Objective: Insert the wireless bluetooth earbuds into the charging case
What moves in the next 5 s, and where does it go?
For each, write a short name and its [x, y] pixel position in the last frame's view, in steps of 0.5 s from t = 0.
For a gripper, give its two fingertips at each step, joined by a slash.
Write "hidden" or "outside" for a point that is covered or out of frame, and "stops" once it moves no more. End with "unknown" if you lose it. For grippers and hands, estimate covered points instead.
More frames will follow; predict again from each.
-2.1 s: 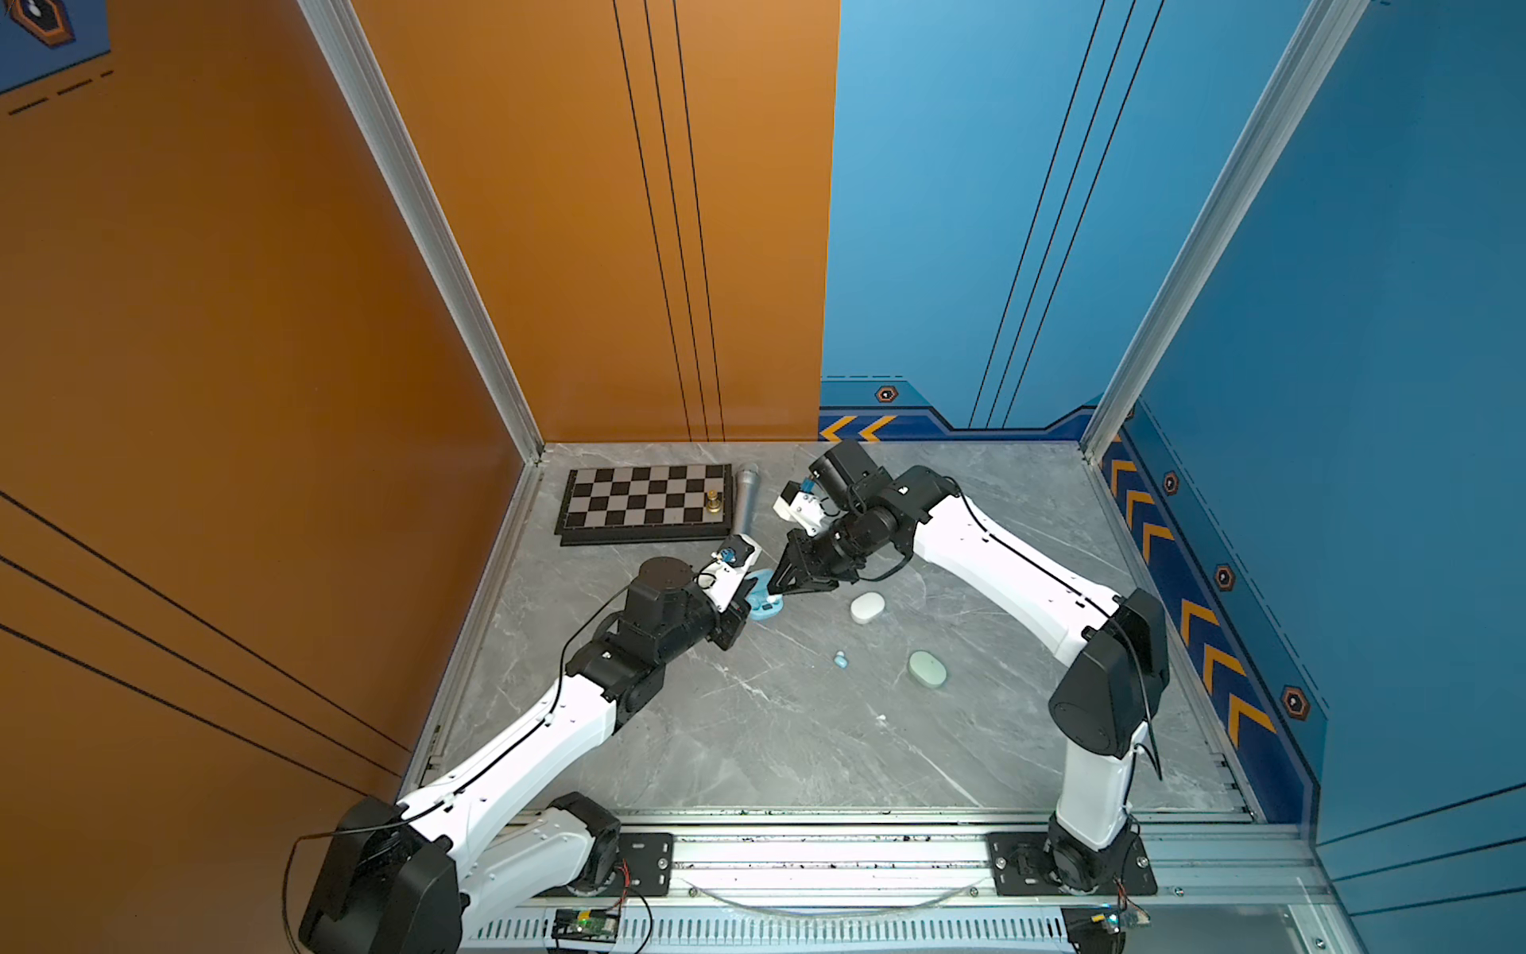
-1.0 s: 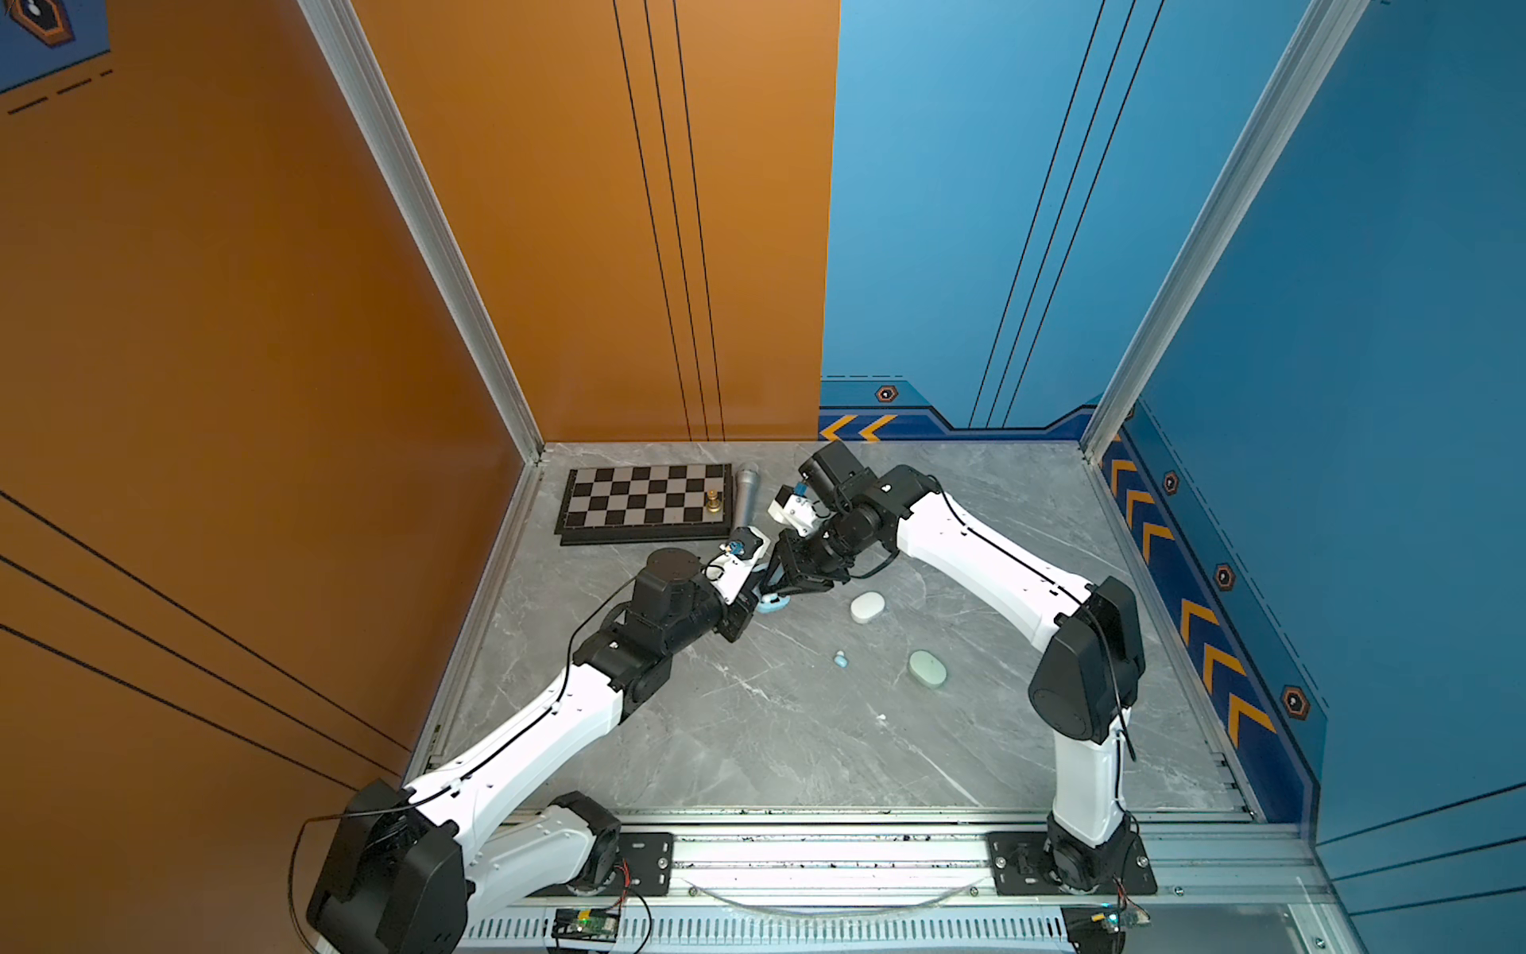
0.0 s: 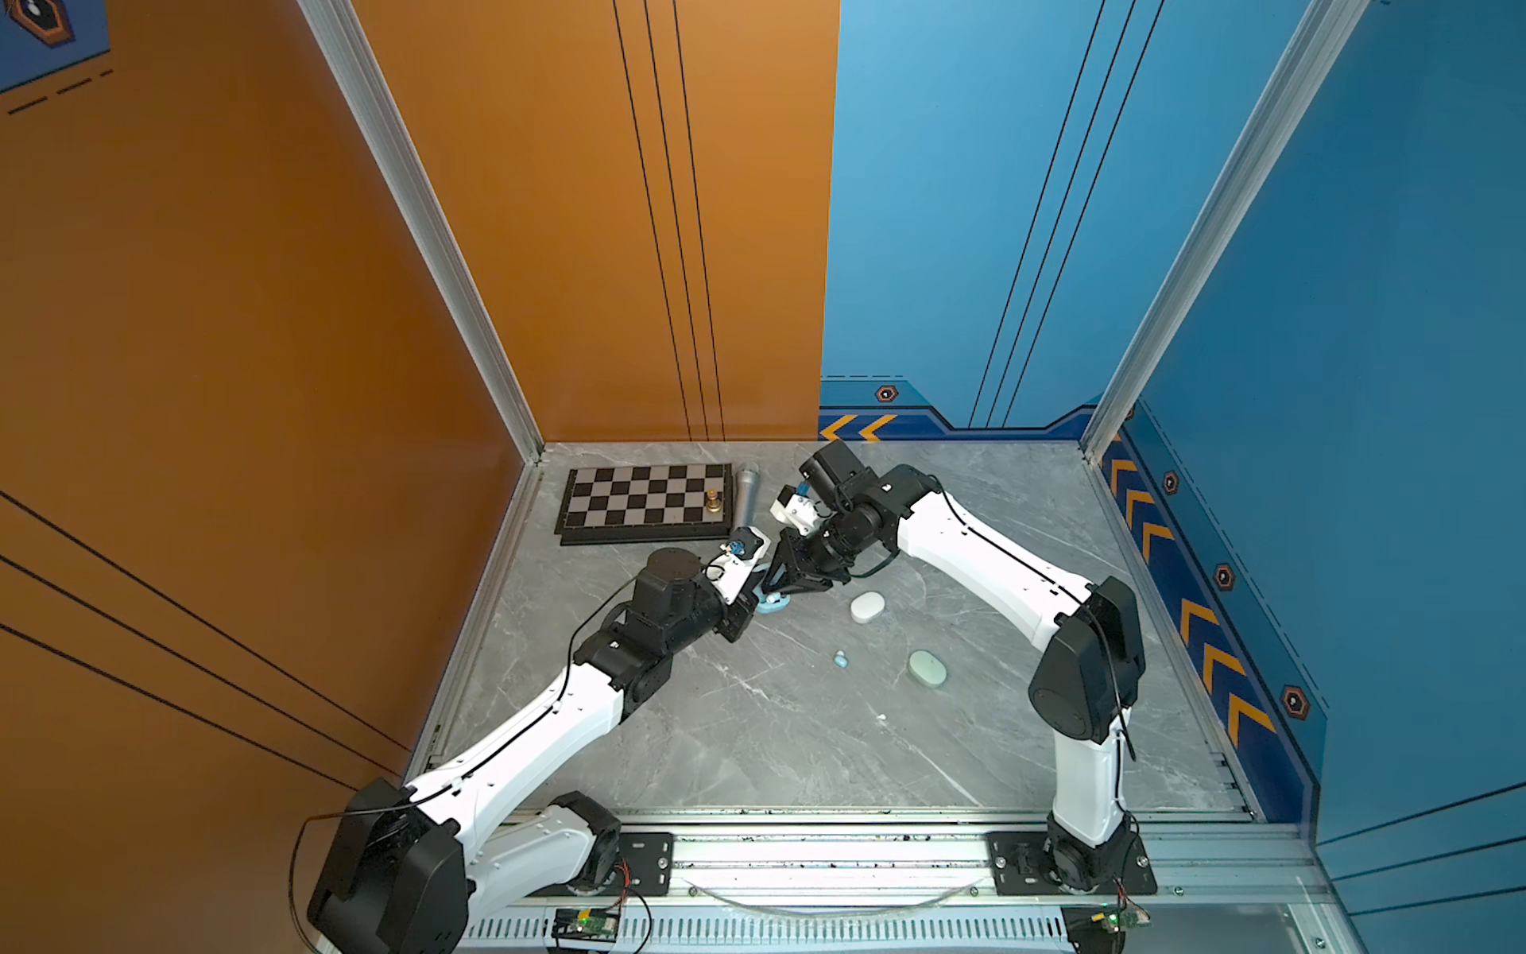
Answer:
robot's left gripper: [759, 570]/[762, 573] [758, 570]/[762, 573] [758, 569]/[761, 572] [757, 567]/[761, 570] [757, 567]/[761, 570] [757, 567]/[761, 570] [757, 567]/[761, 570] [746, 577]/[750, 580] [738, 586]/[741, 589] stops
robot's right gripper: [763, 590]/[775, 592] [763, 588]/[771, 590] [760, 586]/[773, 589] [759, 586]/[774, 590] [759, 586]/[774, 590] [758, 584]/[774, 587] [756, 586]/[771, 589] [827, 563]/[842, 567] [825, 658]/[848, 663] [813, 665]/[835, 674] [835, 651]/[856, 660]

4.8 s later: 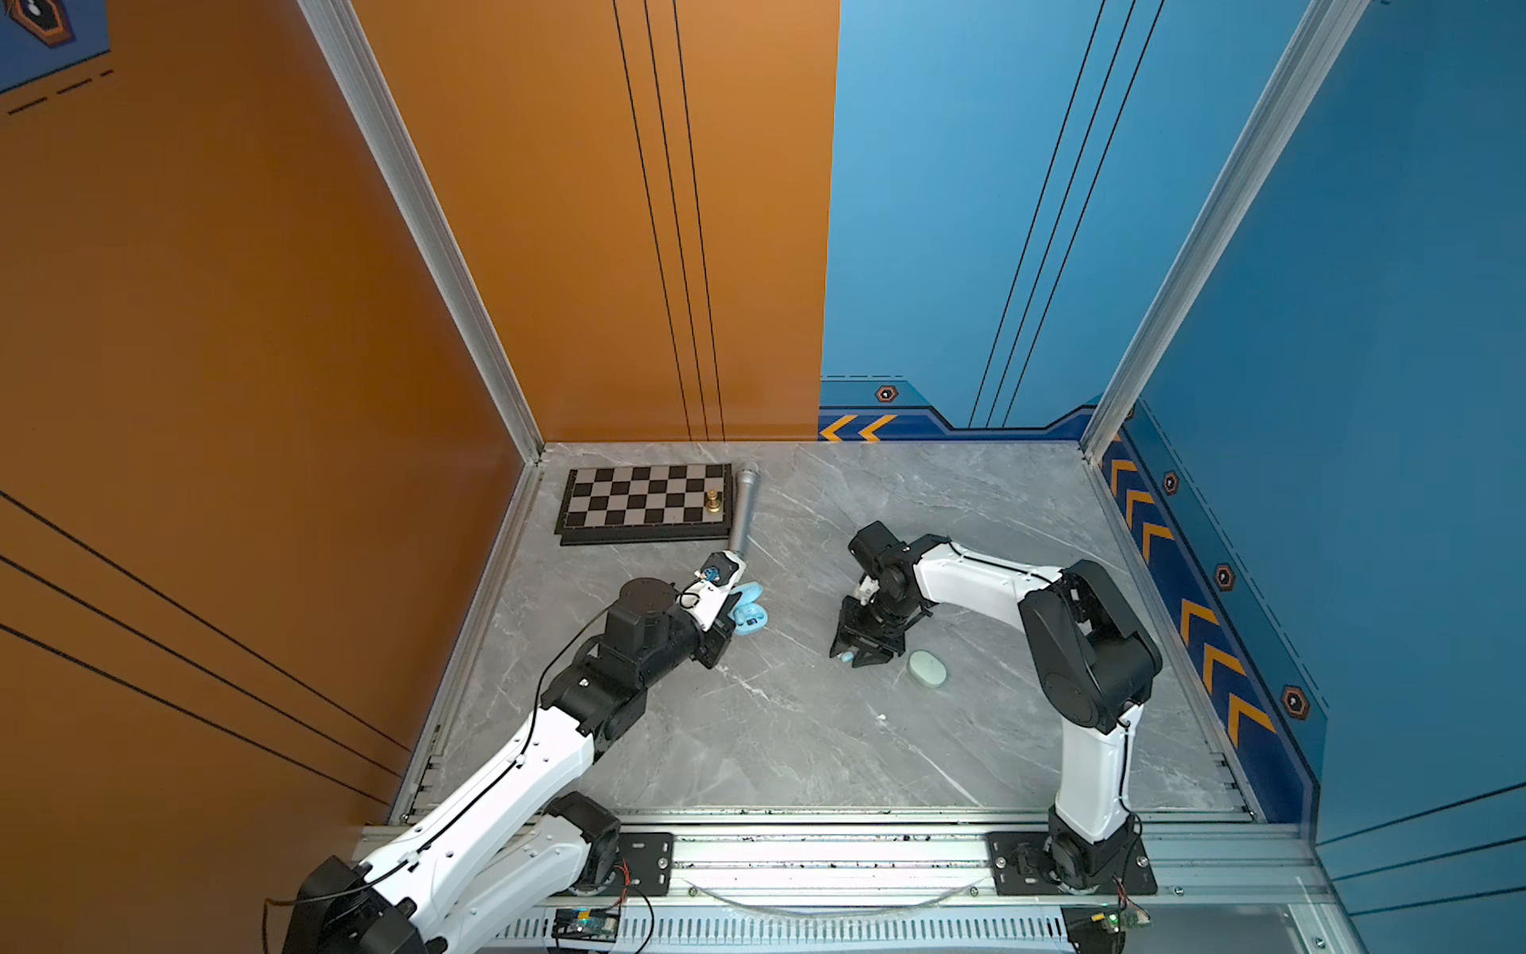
blue charging case: [749, 611] [748, 612] [744, 615] [742, 615] [741, 615] [741, 615] [739, 615] stops
small blue earbud: [844, 658] [843, 655] [837, 653] [830, 643] [826, 639] stops
robot's left gripper: [734, 591]/[738, 594] [735, 593]/[738, 596] [732, 595]/[735, 598] [728, 597]/[731, 600] [726, 597]/[729, 601] [726, 597]/[730, 601] [724, 596]/[728, 599] [717, 603]/[720, 606] stops
robot's right gripper: [832, 655]/[854, 664] [837, 653]/[853, 660] [831, 651]/[844, 656] [823, 637]/[836, 641] [822, 635]/[832, 638] [817, 632]/[834, 637] [815, 628]/[832, 633] [810, 628]/[829, 632] [800, 626]/[816, 629] stops

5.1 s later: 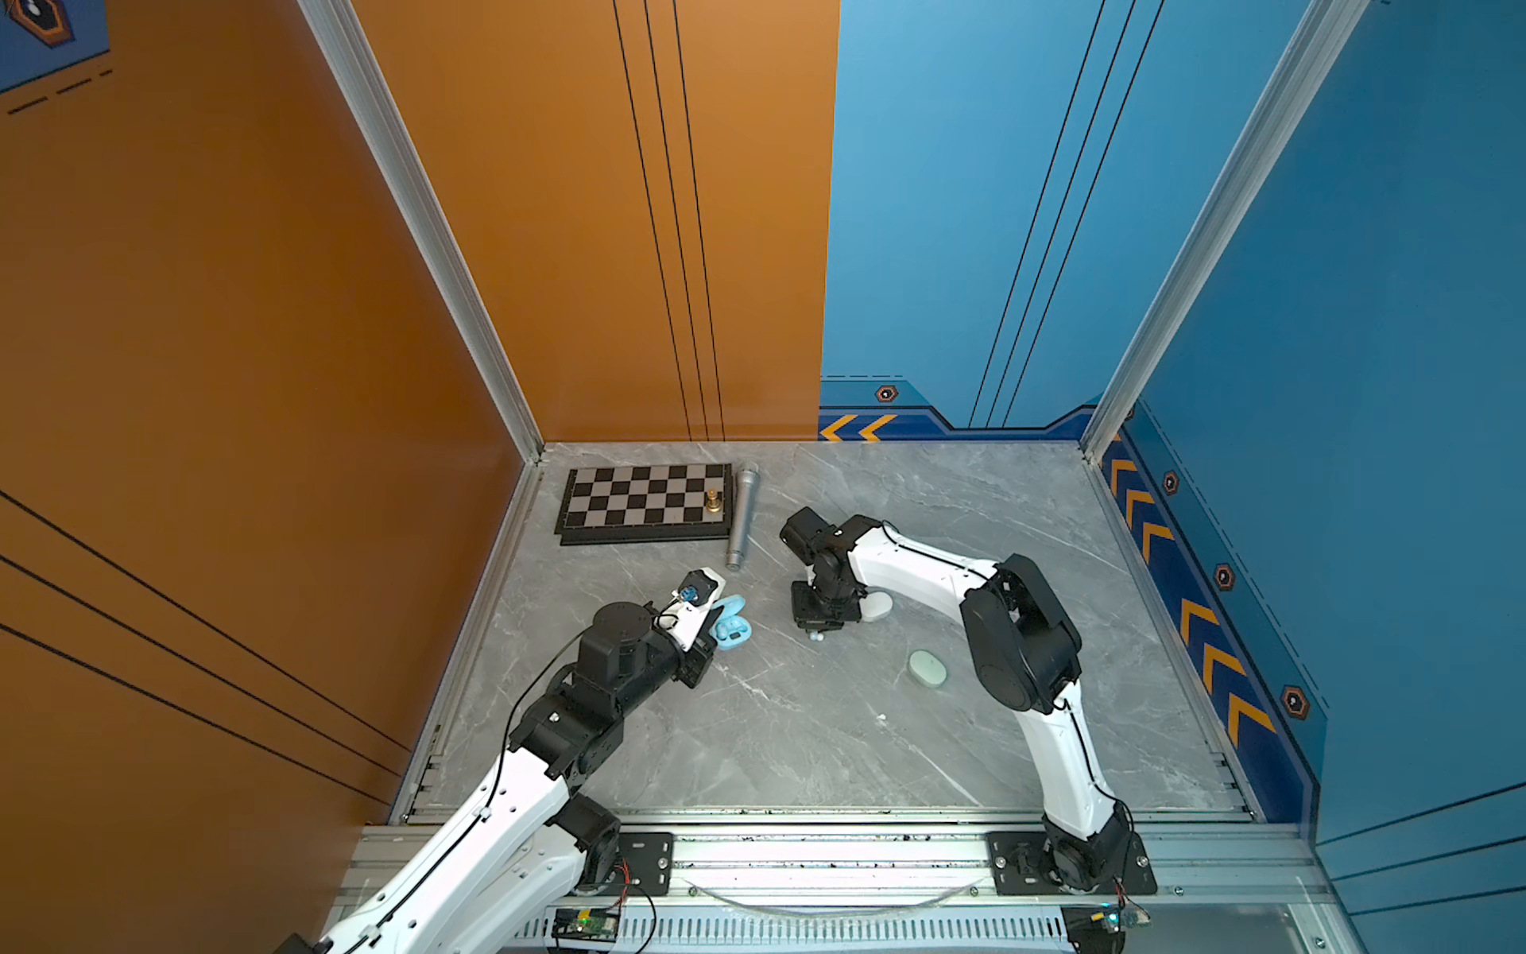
blue charging case: [732, 622] [776, 595] [800, 582] [809, 578] [818, 573] [820, 572] [821, 570] [832, 578] [847, 647] stops
small blue earbud: [815, 634] [829, 599] [833, 582] [829, 579] [826, 575] [825, 576] [826, 577] [837, 588] [852, 656] stops
robot's left gripper: [715, 605]/[719, 608] [759, 587]/[763, 590] [803, 556]/[806, 559] [810, 554]/[812, 558] [811, 554]/[813, 557] [811, 552]/[814, 556] [812, 549]/[815, 553] [823, 552]/[826, 555] [842, 633]/[844, 637] [846, 643]/[849, 646] [840, 619]/[859, 645]
robot's right gripper: [810, 627]/[817, 628] [831, 563]/[836, 564] [824, 572]/[828, 573] [821, 571]/[825, 572] [823, 567]/[827, 568] [823, 564]/[830, 566] [828, 554]/[842, 557] [861, 519]/[877, 522] [937, 569]/[957, 579] [940, 602]/[961, 611] [932, 594]/[954, 601]

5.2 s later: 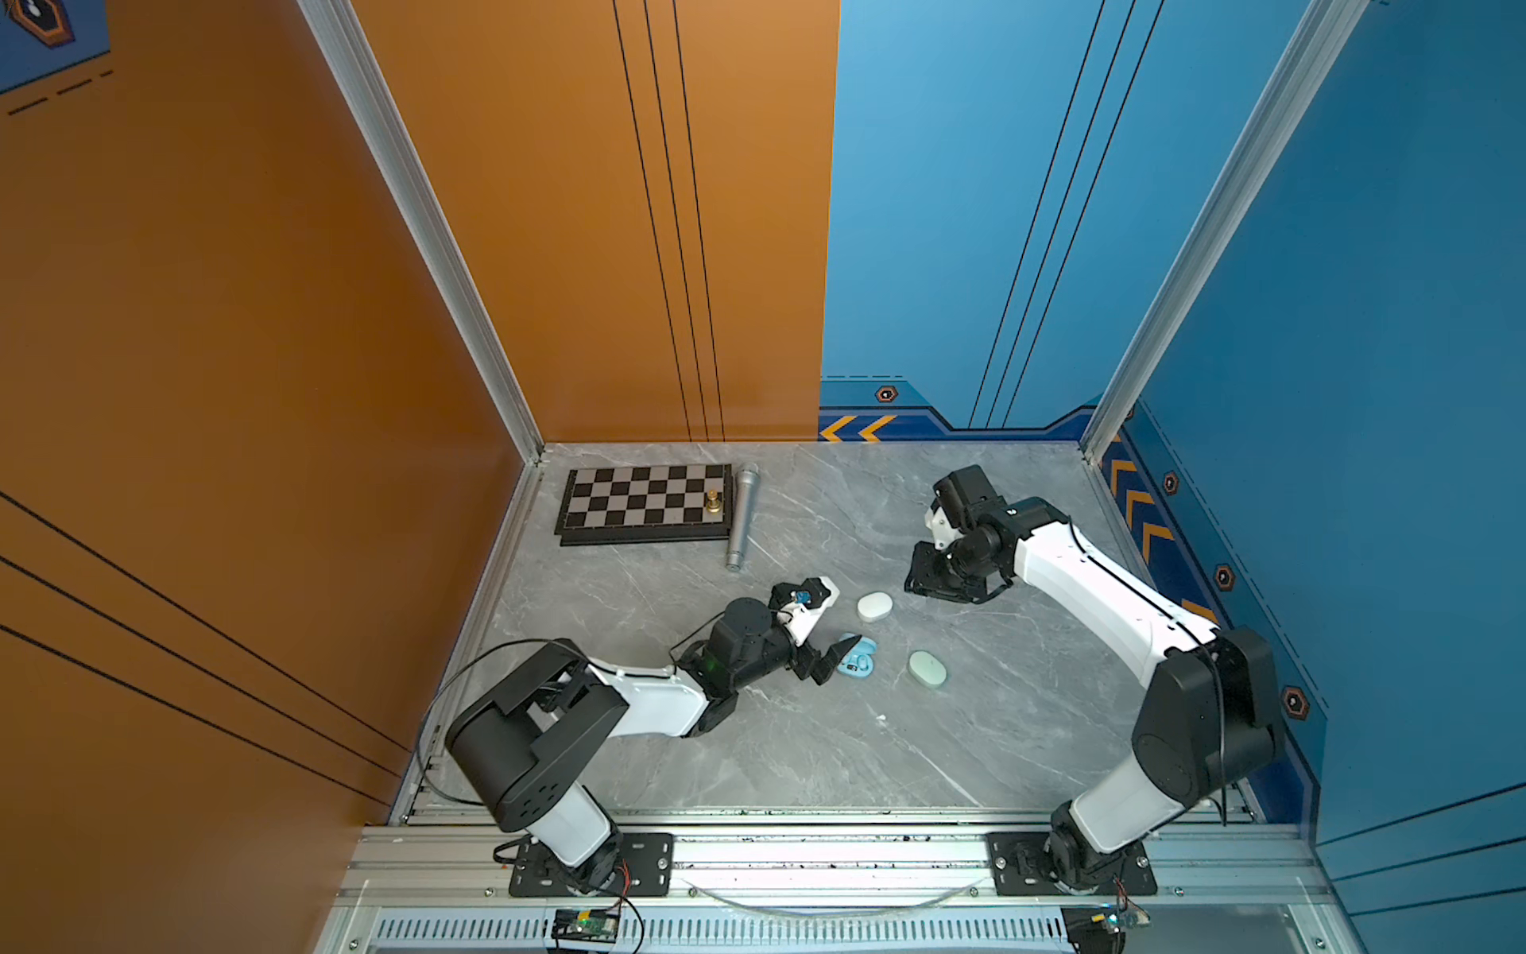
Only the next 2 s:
robot's left gripper: [820, 590]/[857, 635] [752, 565]/[803, 607] [683, 574]/[742, 602] [580, 604]/[643, 599] [586, 591]/[644, 586]
robot's right gripper: [906, 588]/[929, 592] [855, 622]/[875, 619] [857, 638]/[878, 632] [976, 551]/[998, 553] [988, 577]/[1012, 577]

